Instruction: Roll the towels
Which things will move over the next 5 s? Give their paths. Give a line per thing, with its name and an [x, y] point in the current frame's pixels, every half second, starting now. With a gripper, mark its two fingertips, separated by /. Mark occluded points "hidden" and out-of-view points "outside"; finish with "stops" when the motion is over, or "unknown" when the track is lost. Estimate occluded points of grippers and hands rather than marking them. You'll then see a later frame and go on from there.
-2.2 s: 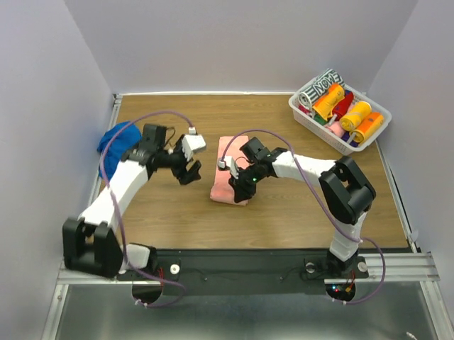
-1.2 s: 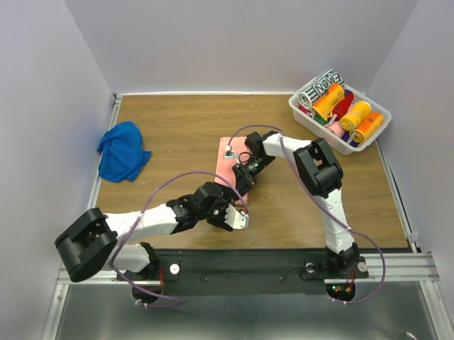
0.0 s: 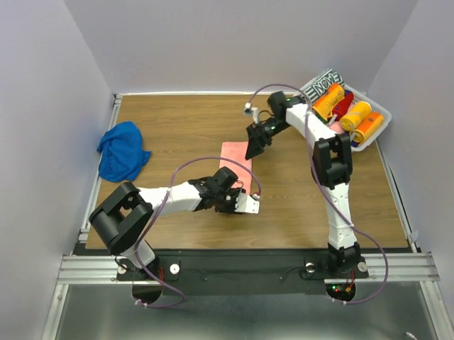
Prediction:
robot's left gripper: [233, 199]/[231, 208] [236, 194]/[235, 202] [236, 193]/[236, 199] [236, 194]/[236, 198] [234, 192]/[235, 198] [196, 153]/[201, 168] [204, 171]/[209, 195] [224, 183]/[221, 206] [229, 186]/[224, 206] [230, 196]/[229, 204] [232, 196]/[231, 203]
robot's right gripper: [245, 160]/[250, 154] [273, 161]/[282, 147] [247, 202]/[252, 179] [241, 206]/[243, 183] [238, 199]/[238, 193] [235, 204]/[235, 198] [231, 198]/[232, 195] [233, 200]/[233, 200] [233, 201]/[234, 202] [235, 195]/[238, 196] [255, 156]/[263, 151]

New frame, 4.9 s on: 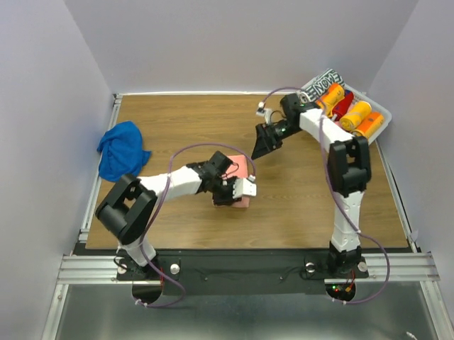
pink towel: [232, 181] [233, 176] [231, 176] [230, 176] [229, 176] [229, 177] [228, 179] [227, 187] [229, 194] stops
robot's left gripper: [231, 198]/[231, 205] [234, 191]/[234, 196] [235, 191]/[234, 196] [233, 192]/[233, 196] [232, 192]/[232, 196] [232, 192]/[232, 196] [230, 191]/[229, 197] [197, 158]/[202, 175] [215, 188]/[215, 213] [225, 193]/[223, 216] [225, 204]/[225, 213]
robot's right gripper: [250, 160]/[258, 157] [263, 172]/[272, 158] [242, 198]/[245, 175] [237, 194]/[239, 173] [241, 201]/[243, 181] [241, 202]/[242, 181] [237, 199]/[237, 193] [237, 208]/[238, 202] [237, 214]/[238, 211] stops

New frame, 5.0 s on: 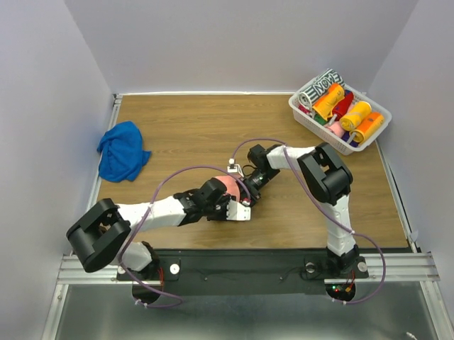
pink towel: [231, 195] [237, 198] [235, 195] [233, 193] [232, 192] [224, 195] [220, 196] [221, 198] [223, 199] [228, 200] [230, 197]
robot's left gripper: [225, 204]/[225, 213] [230, 207]/[230, 214] [230, 202]/[229, 207] [230, 202]/[229, 206] [229, 202]/[229, 207] [216, 164]/[218, 178] [184, 155]/[194, 176] [210, 194]/[206, 217] [218, 198]/[214, 211] [222, 202]/[221, 210] [228, 196]/[228, 201]
robot's right gripper: [239, 214]/[240, 212] [264, 165]/[271, 157] [264, 189]/[272, 172] [241, 208]/[244, 185] [241, 207]/[241, 198] [233, 206]/[233, 203] [226, 208]/[226, 205] [228, 209]/[229, 209] [229, 211]/[230, 211] [236, 184]/[241, 185] [269, 164]/[278, 150]

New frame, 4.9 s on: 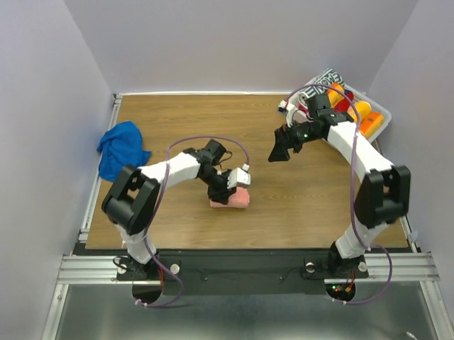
pink towel: [230, 198] [229, 195] [228, 193] [227, 193] [231, 188] [252, 160] [273, 132] [339, 102] [362, 93] [355, 97] [353, 98]
robot's left gripper: [227, 198]/[227, 204] [227, 193]/[227, 196] [226, 192]/[227, 194] [224, 191]/[225, 193] [222, 190]/[222, 193] [206, 161]/[207, 171] [198, 130]/[209, 145] [199, 125]/[212, 139] [200, 131]/[212, 146] stops
robot's right gripper: [268, 160]/[277, 150] [257, 199]/[263, 176] [232, 205]/[233, 181] [231, 205]/[231, 182] [230, 195]/[230, 187] [237, 191]/[239, 183] [263, 150]/[269, 149] [350, 86]/[356, 92] [358, 102]/[361, 108] [354, 98]/[357, 105] [349, 100]/[351, 107]

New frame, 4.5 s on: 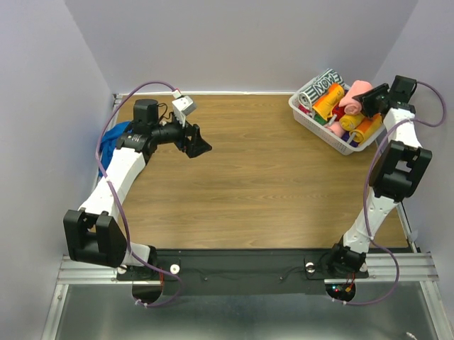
blue towel: [122, 152] [122, 152] [122, 152] [122, 152] [122, 152] [122, 152] [122, 152] [136, 153] [185, 160] [214, 164] [214, 164]
robot's left gripper: [200, 133]/[212, 147] [200, 134]/[212, 148] [200, 136]/[212, 150] [200, 136]/[212, 150] [199, 137]/[211, 150] [163, 124]/[183, 131] [126, 153]/[148, 154] [151, 157]/[151, 157] [208, 152]/[208, 152] [195, 166]/[200, 169] [169, 154]/[179, 158]
robot's right gripper: [354, 98]/[357, 105] [349, 100]/[351, 107] [346, 98]/[348, 105] [347, 88]/[353, 107] [353, 87]/[363, 106] [368, 71]/[385, 87] [311, 118]/[331, 120] [308, 134]/[326, 134] [302, 136]/[318, 136] [285, 156]/[294, 156] [254, 153]/[262, 151]

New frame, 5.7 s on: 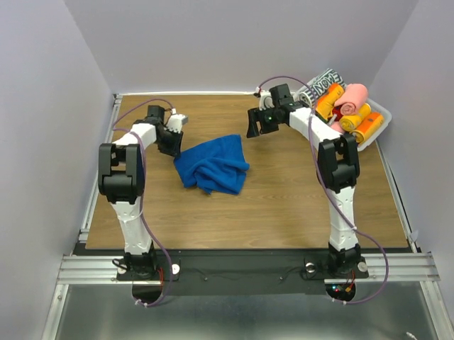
blue towel: [214, 164] [214, 164] [214, 164] [214, 164] [214, 164] [214, 161] [217, 142] [225, 107] [234, 137] [234, 167] [222, 164]
robot's left gripper: [177, 156]/[180, 157] [210, 140]/[210, 140] [180, 137]/[191, 139] [173, 150]/[182, 152] [174, 153]/[182, 155] [181, 154]/[181, 154] [178, 99]/[178, 99] [153, 80]/[153, 80] [157, 72]/[157, 72] [173, 117]/[173, 117] [151, 133]/[151, 133]
robot's right gripper: [247, 136]/[260, 132] [252, 117]/[264, 111] [251, 122]/[266, 115] [243, 137]/[256, 132] [237, 139]/[246, 136] [238, 141]/[238, 141] [259, 83]/[259, 83] [309, 52]/[309, 52] [300, 47]/[300, 47] [252, 91]/[252, 91] [245, 114]/[259, 105]

